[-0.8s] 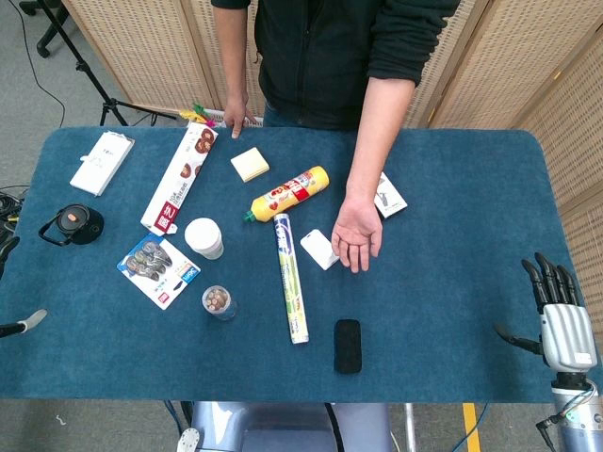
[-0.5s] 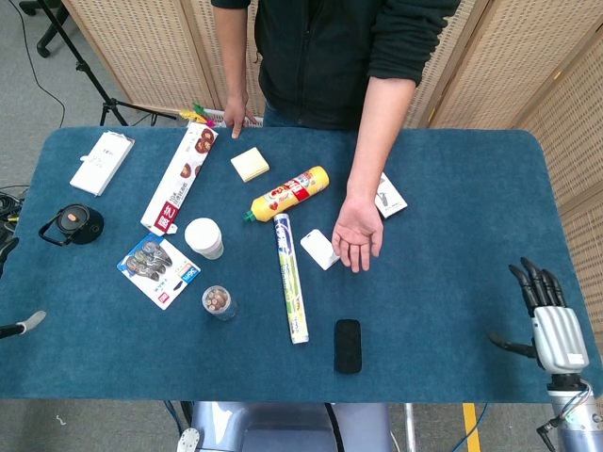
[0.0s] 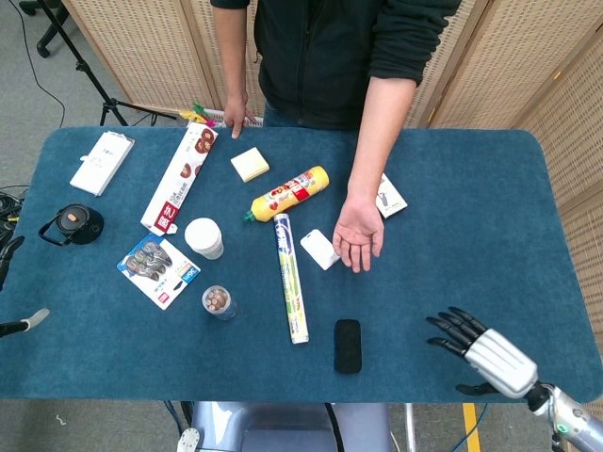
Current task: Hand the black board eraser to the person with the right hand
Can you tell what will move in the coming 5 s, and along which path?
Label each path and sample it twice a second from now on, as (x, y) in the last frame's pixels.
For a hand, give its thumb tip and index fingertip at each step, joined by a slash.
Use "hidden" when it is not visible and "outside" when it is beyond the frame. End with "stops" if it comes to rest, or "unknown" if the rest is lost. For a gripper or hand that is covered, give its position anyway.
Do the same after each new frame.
black board eraser: (348, 347) (348, 347) (348, 347) (348, 347) (348, 347) (351, 343) (360, 328) (369, 292) (354, 254) (354, 237) (359, 227)
right robot hand: (457, 387)/(428, 341) (423, 373)/(381, 347) (381, 359)/(350, 347) (364, 357)/(332, 354) (361, 356)/(332, 358) (363, 355)/(335, 356) (371, 341)/(345, 342) (379, 307)/(354, 306) (362, 270)/(334, 267) (361, 252)/(330, 248) (380, 247)/(348, 231)

